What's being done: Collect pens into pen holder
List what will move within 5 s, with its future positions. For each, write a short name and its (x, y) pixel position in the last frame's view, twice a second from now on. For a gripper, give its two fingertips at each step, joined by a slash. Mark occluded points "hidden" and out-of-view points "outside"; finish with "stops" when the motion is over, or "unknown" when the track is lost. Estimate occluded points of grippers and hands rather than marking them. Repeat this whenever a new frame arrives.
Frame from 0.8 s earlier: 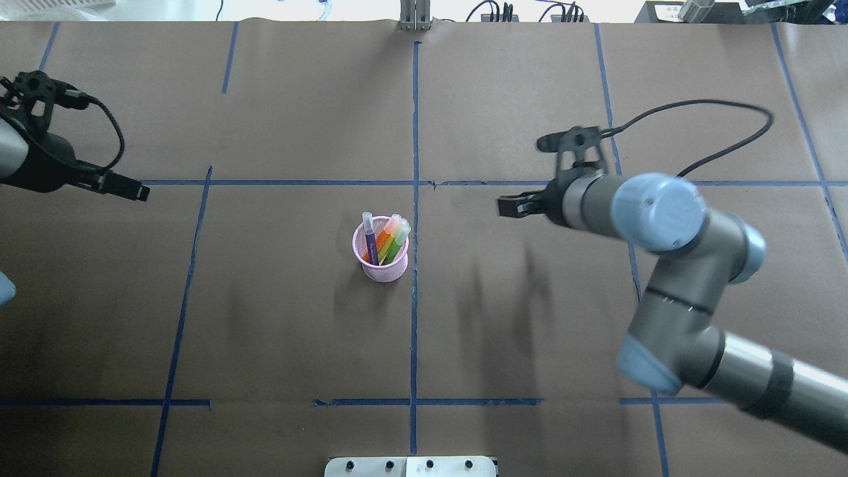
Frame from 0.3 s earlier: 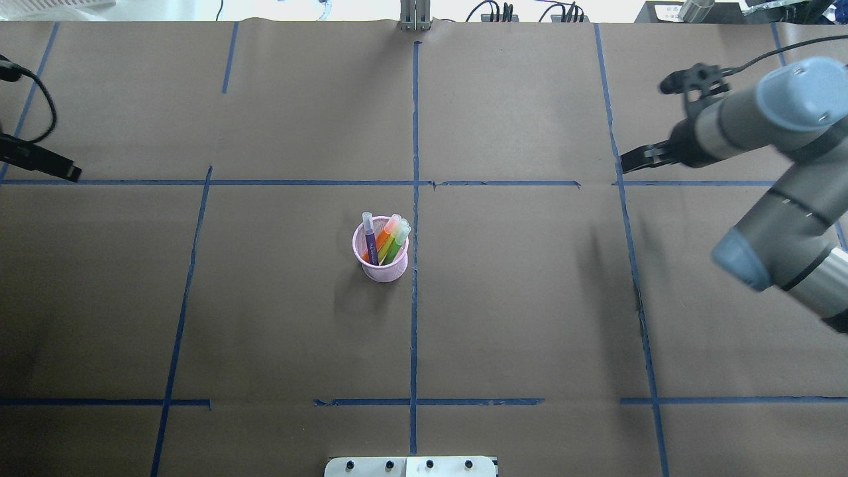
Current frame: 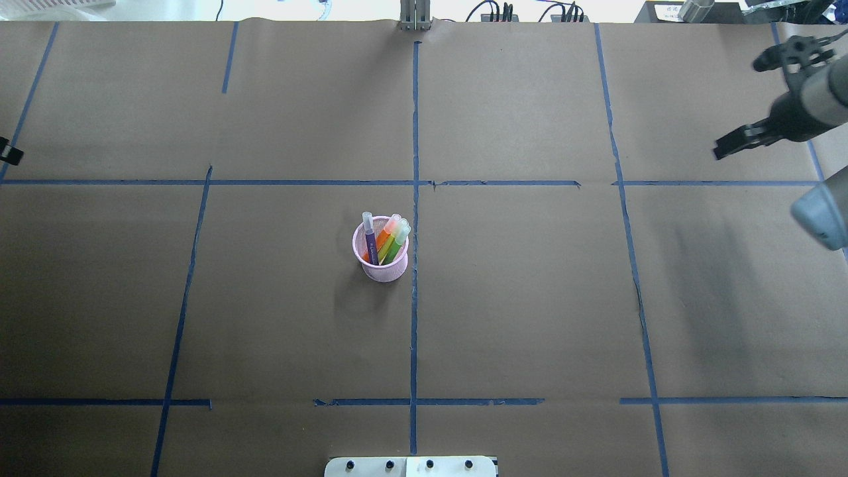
robot's left gripper: outside/(9, 157) outside outside outside outside outside outside outside outside outside outside
robot's right gripper: (727, 155)/(772, 142) outside outside outside outside outside outside outside stops

